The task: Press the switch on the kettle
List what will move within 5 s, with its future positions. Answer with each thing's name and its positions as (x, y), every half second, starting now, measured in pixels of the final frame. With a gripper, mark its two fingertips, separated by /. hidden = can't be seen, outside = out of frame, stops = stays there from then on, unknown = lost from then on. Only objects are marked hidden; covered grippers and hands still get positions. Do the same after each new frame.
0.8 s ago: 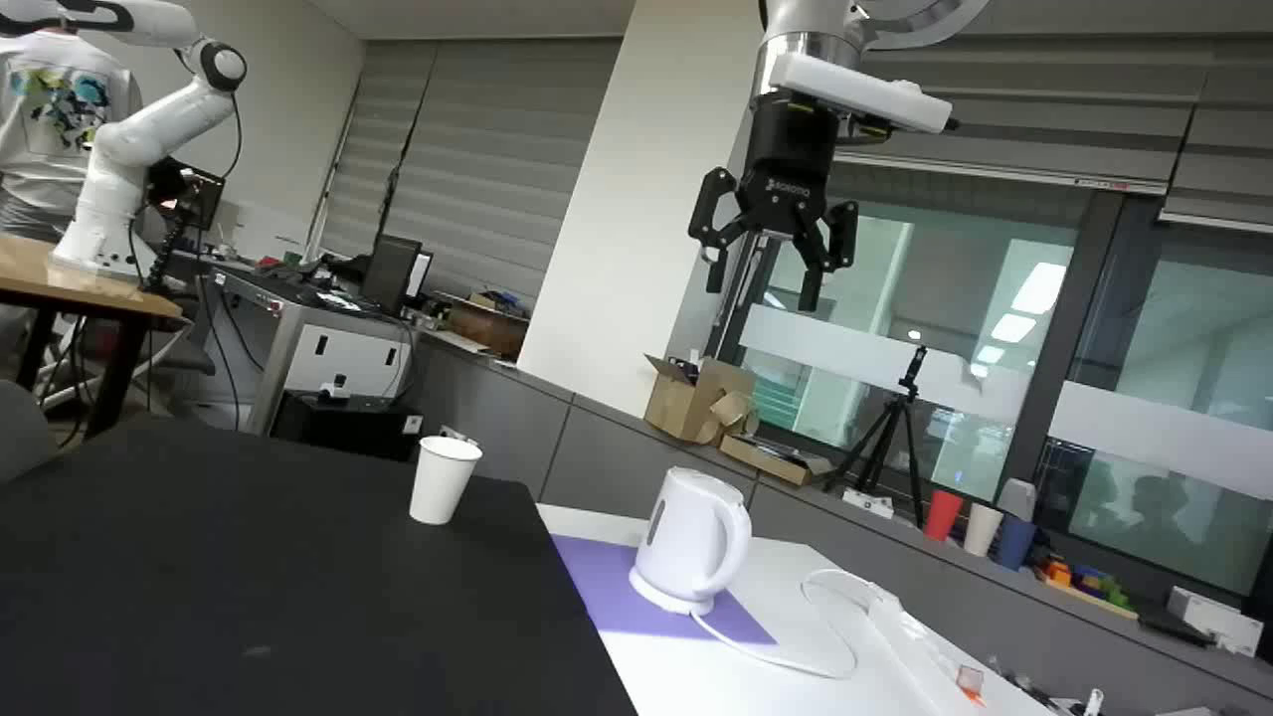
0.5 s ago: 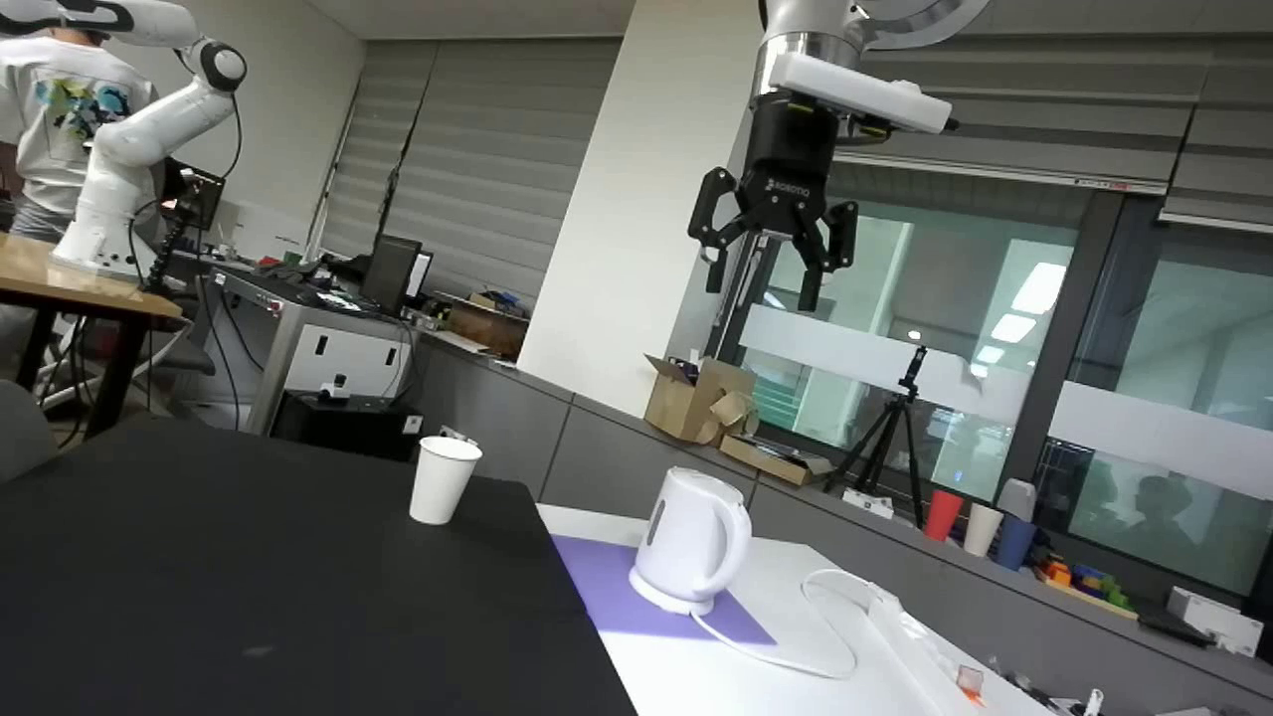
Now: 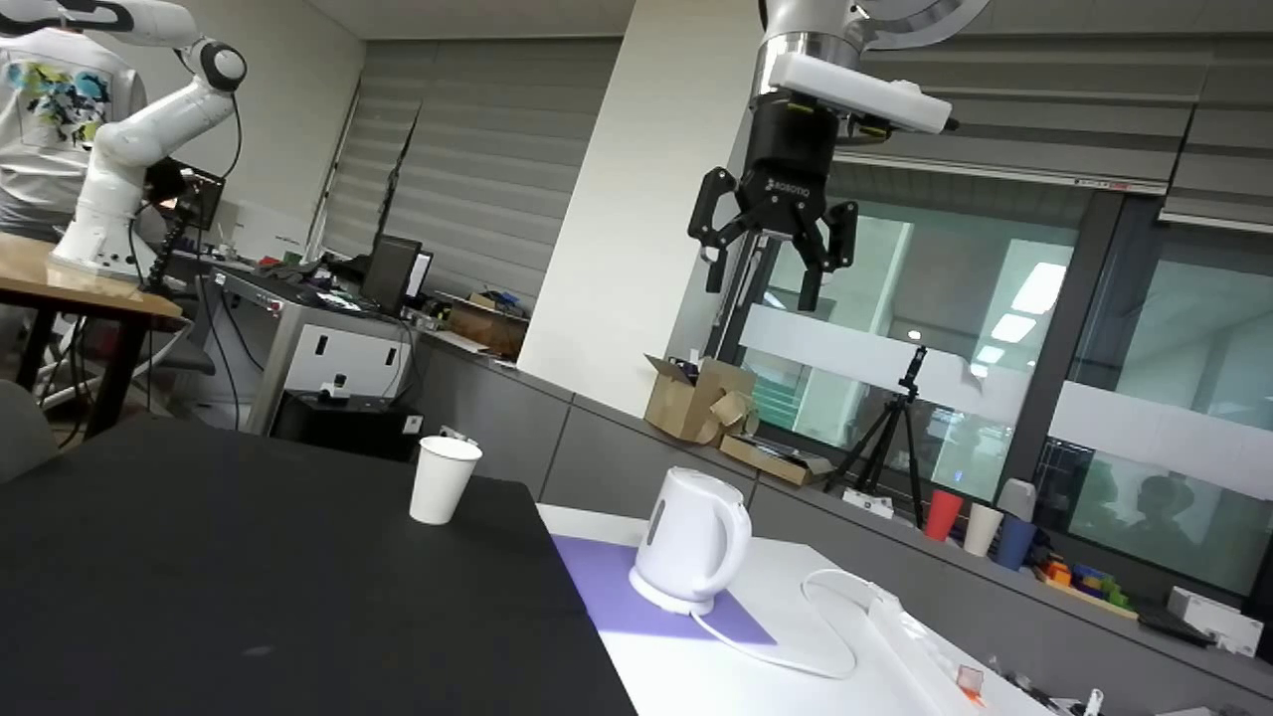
gripper: (800, 309)/(716, 292) (808, 321)/(729, 306) (814, 371)/(768, 363) (807, 406)/(799, 405) (801, 415)/(800, 415) (801, 415)/(800, 415) (801, 415)/(800, 415) (790, 443)/(790, 443) (777, 490)/(776, 490) (757, 499)/(756, 499) (749, 510)/(749, 510)

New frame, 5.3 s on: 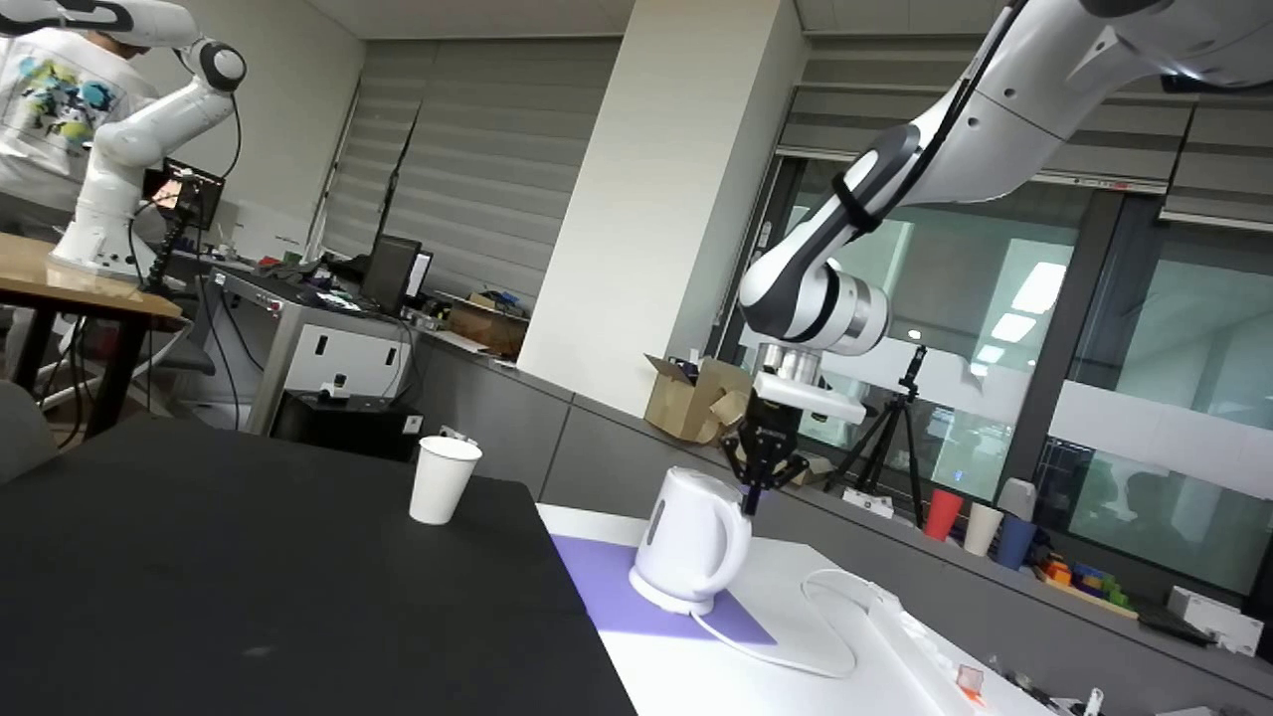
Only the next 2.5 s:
gripper: (748, 514)/(747, 513) (745, 507)/(745, 507) (739, 497)/(739, 497) (735, 451)/(729, 449) (754, 428)/(722, 416) (775, 426)/(722, 407)

